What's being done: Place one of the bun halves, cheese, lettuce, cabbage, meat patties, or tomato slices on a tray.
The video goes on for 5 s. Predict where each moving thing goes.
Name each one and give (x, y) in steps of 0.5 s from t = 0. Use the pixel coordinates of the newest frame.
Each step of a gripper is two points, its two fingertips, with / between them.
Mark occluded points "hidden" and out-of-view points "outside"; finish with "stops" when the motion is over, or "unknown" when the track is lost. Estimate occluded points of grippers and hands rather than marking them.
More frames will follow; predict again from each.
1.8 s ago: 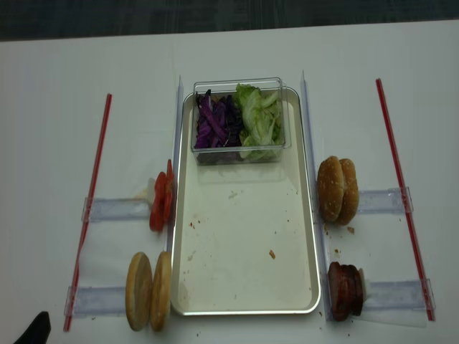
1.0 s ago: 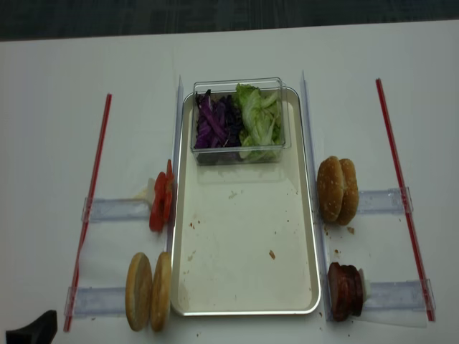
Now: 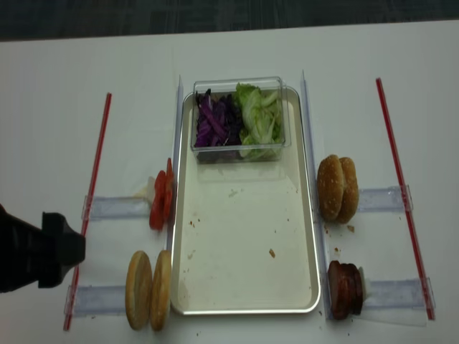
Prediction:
plain bun half: (161, 291) (161, 291) (161, 291) (161, 291) (161, 291) (161, 291) (150, 292) (150, 292) (166, 247) (192, 256) (220, 251)
robot's left gripper: outside/(48, 249) (45, 268)/(104, 270) (97, 307)/(155, 317) (143, 287)/(198, 298) (148, 287)/(193, 296) (148, 288)/(185, 296) (137, 294)/(147, 297) (139, 293)/(144, 294) (168, 248)/(172, 249) (199, 255)/(203, 256) (232, 251)/(236, 251)

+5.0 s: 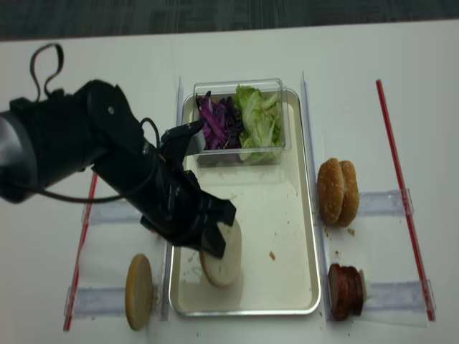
plain bun half: (220, 251) (232, 238) (241, 228) (240, 225) (239, 226) (239, 231) (240, 234) (240, 236) (239, 236) (239, 240) (239, 242)
robot's left gripper: (232, 251)/(236, 251) (253, 244)/(256, 243) (256, 232)/(258, 231) (254, 231)/(257, 230) (253, 231)/(256, 230) (252, 236)/(255, 235) (248, 238)/(259, 233) (244, 243)/(256, 238) (229, 236)/(242, 232) (201, 220)/(216, 218) (152, 205)/(169, 205)

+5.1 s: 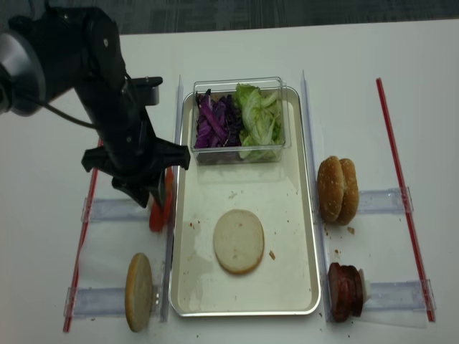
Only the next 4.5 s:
robot's left gripper: (140, 202)/(158, 202) (118, 197)/(136, 199) (71, 178)/(90, 179) (48, 166)/(68, 166) (2, 234)/(26, 234) outside outside outside outside outside

